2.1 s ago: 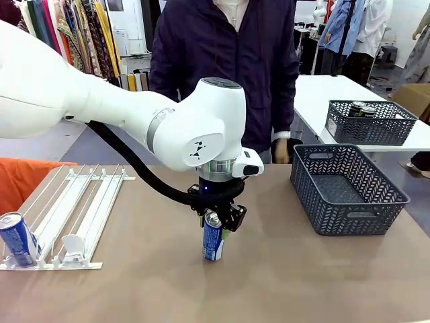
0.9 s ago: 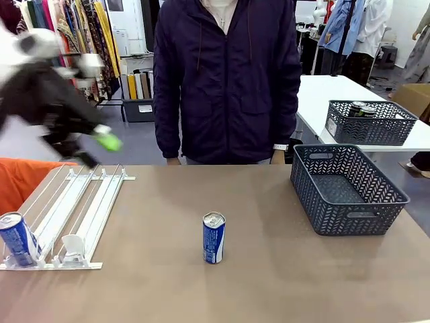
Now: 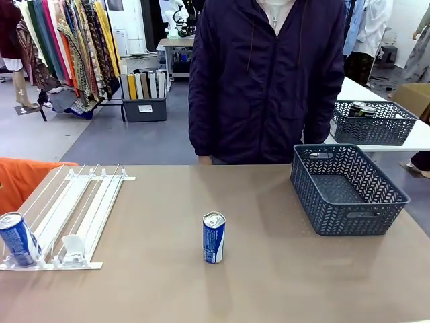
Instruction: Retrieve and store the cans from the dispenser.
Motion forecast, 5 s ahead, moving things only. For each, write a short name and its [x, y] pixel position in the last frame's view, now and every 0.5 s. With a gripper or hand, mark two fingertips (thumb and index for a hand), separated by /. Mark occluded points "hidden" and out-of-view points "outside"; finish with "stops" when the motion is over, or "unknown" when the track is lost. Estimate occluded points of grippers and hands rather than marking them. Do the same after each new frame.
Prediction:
blue drink can: [214, 238] [214, 238] [214, 238] [214, 238] [281, 204] [348, 170] [348, 175] [347, 178] stops
hand on the left: [212, 169]/[208, 177] [197, 169]/[192, 177] [206, 151]/[205, 157] [220, 200]/[227, 213] [288, 182]/[297, 193] [342, 149]/[348, 157] [283, 144]/[282, 149] [229, 143]/[223, 147] [195, 159]/[190, 166] [185, 166]/[180, 174] [186, 167]/[181, 175]
hand on the right: outside [282, 170]/[286, 178] [274, 169]/[278, 177] [276, 164]/[280, 171] outside outside outside [284, 166]/[287, 173] [274, 164]/[278, 172] stops
robot's left gripper: outside outside outside [5, 208]/outside [5, 213]/outside [7, 212]/outside [18, 212]/outside [35, 231]/outside [37, 234]/outside [34, 237]/outside [27, 240]/[5, 240]

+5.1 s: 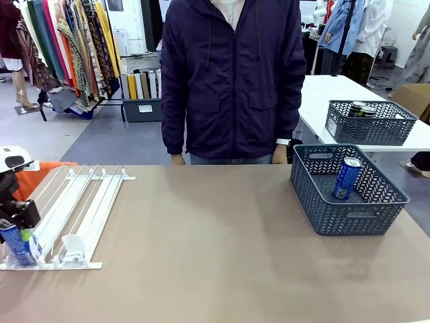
blue drink can: [17, 242] [11, 229] hidden hidden hidden [113, 199] [216, 236] [211, 239] [209, 241] [209, 241] [228, 227]
hand on the left: [185, 167]/[181, 175] [203, 168]/[198, 176] [203, 168]/[198, 176] [203, 168]/[199, 176] [203, 168]/[198, 176] [202, 168]/[198, 176] outside outside outside outside [234, 144]/[235, 149]
hand on the right: [272, 163]/[276, 171] [285, 165]/[289, 172] [287, 166]/[291, 174] [288, 167]/[292, 174] [287, 167]/[291, 174] [284, 167]/[288, 174] [279, 168]/[283, 175] stops
robot's left gripper: [27, 240]/[5, 240] [18, 229]/outside outside outside outside [154, 193]/[130, 193] [227, 238]/[206, 232] [221, 244]/[200, 237] [223, 242]/[197, 234] [221, 213]/[185, 206] [114, 160]/[82, 178]

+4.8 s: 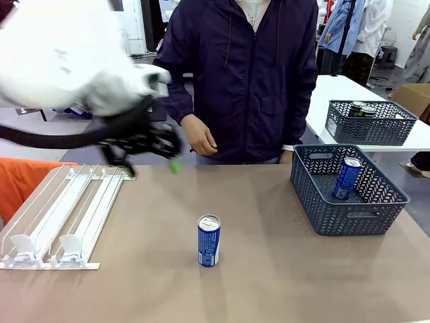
blue drink can: [347, 178] [347, 178] [347, 178] [347, 178] [347, 178] [347, 178] [347, 178] [346, 154] [358, 74] [343, 92] [336, 103]
blue drink can: [209, 241] [255, 206] [302, 170] [320, 161] [319, 169] [318, 170] [318, 170] [318, 149] [342, 74] [333, 88] [328, 98]
dark gray plastic basket: [345, 189] [345, 189] [345, 189] [345, 189] [345, 189] [345, 189] [345, 189] [350, 165] [374, 73] [353, 83] [347, 97]
hand on the left: [216, 146]/[216, 152] [261, 142]/[264, 146] [306, 138]/[313, 139] [284, 145]/[288, 146] [218, 158]/[215, 163] [190, 169]/[186, 176] [262, 150]/[260, 168] [298, 141]/[299, 154] [348, 71]/[357, 79] [343, 81]/[349, 88] [317, 112]/[316, 118]
hand on the right: [279, 168]/[283, 175] [280, 165]/[285, 173] [282, 163]/[286, 170] [279, 163]/[283, 171] [272, 165]/[276, 173] [272, 166]/[276, 174] [338, 143]/[346, 154] [338, 128]/[351, 129] [336, 61]/[345, 57] outside outside
robot's left gripper: [171, 170]/[133, 176] [30, 170]/[16, 205] [17, 176]/[6, 213] stops

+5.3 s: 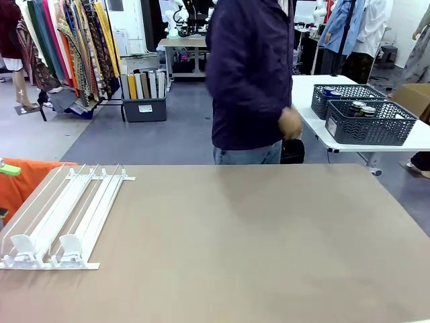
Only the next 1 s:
hand on the left: [300, 131]/[296, 137] [183, 164]/[179, 172] [181, 169]/[176, 177]

